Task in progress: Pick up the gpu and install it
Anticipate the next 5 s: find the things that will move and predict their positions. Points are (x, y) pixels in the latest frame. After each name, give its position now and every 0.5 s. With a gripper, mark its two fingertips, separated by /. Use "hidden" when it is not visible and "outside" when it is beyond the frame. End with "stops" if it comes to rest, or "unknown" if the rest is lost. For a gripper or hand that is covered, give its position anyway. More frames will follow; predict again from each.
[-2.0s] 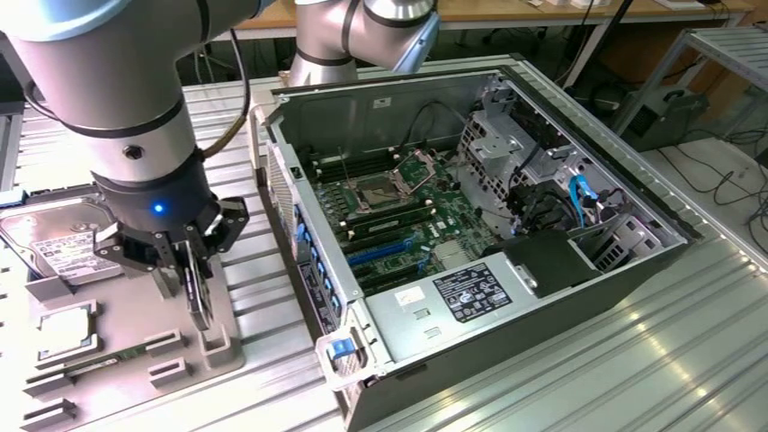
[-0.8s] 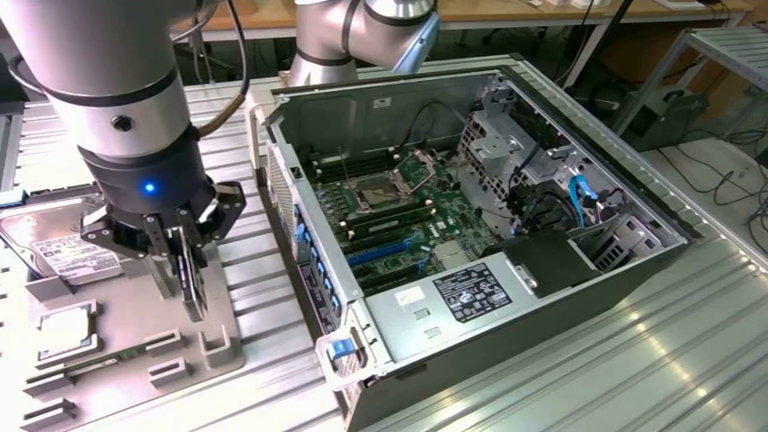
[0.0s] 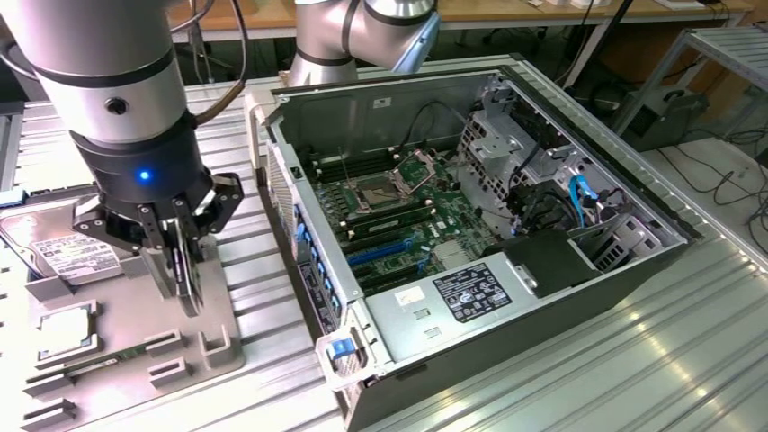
graphics card: (184, 263) (181, 259) (177, 254) (174, 250) (170, 246) (166, 242) (163, 238) (160, 235) (157, 231) (154, 227) (149, 223)
gripper: (196, 256)/(177, 260) (193, 252)/(174, 257) (190, 248)/(170, 253) (186, 244)/(166, 249) (183, 240)/(162, 244) (179, 236)/(158, 240) (176, 233)/(154, 237) (172, 229)/(150, 233) (168, 225)/(146, 229) (164, 221)/(142, 225) (161, 217)/(137, 221)

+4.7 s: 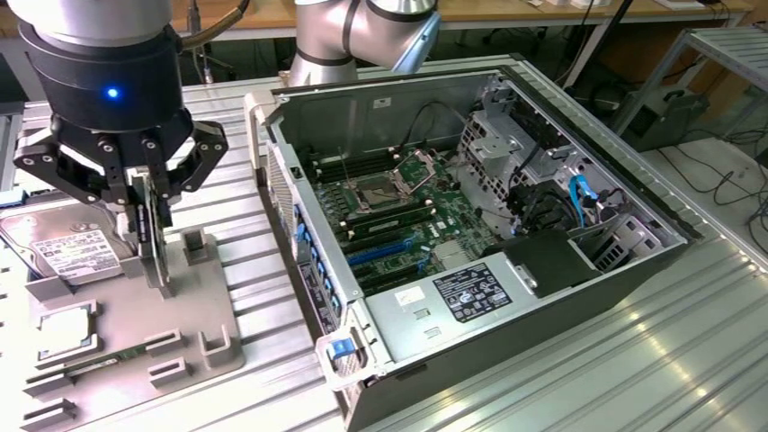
graphics card: (152, 226) (147, 220) (143, 215) (138, 210) (133, 204) (128, 199) (123, 193) (119, 189) (115, 184) (111, 179) (107, 174)
gripper: (163, 220)/(140, 223) (159, 216)/(135, 219) (155, 211)/(131, 214) (151, 207)/(127, 210) (148, 203)/(122, 205) (143, 197)/(117, 200) (137, 192)/(110, 193) (133, 187)/(105, 188) (128, 182)/(101, 183) (124, 177)/(96, 178) (121, 173)/(92, 173)

